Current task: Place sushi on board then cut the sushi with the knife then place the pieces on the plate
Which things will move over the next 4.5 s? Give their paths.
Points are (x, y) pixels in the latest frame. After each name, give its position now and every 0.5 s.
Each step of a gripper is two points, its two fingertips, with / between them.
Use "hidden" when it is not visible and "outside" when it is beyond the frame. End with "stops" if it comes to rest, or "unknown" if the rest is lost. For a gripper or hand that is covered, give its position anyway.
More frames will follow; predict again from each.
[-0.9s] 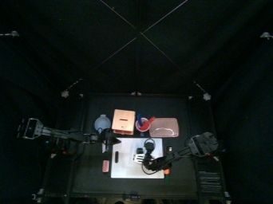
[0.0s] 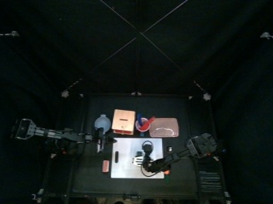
right gripper: (136, 159)/(142, 159) (135, 156)/(145, 157) (139, 150)/(144, 146) (151, 130)/(153, 124) (155, 120)/(158, 113) (157, 113)/(161, 107) (155, 114)/(156, 110) (154, 116)/(152, 112) (152, 119)/(150, 115) (151, 121)/(148, 118)

